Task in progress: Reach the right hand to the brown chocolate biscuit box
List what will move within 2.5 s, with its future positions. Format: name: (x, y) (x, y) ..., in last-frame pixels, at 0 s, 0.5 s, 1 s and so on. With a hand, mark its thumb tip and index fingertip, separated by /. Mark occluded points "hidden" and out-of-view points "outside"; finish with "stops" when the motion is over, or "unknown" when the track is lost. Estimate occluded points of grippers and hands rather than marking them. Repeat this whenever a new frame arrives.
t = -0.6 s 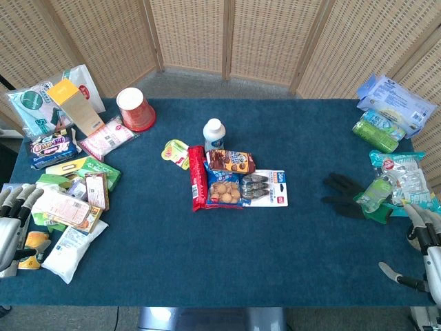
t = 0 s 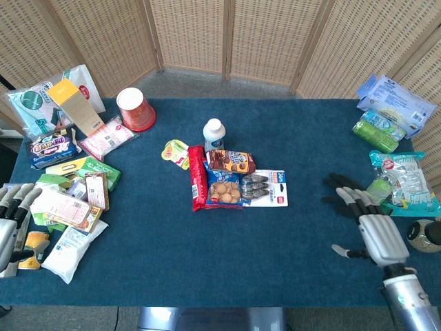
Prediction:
right robot hand: (333, 247)/(338, 190) (274, 217)/(269, 166) (249, 191)/(242, 143) (233, 180)/(230, 137) (233, 178)/(232, 137) (231, 176)/(233, 149)

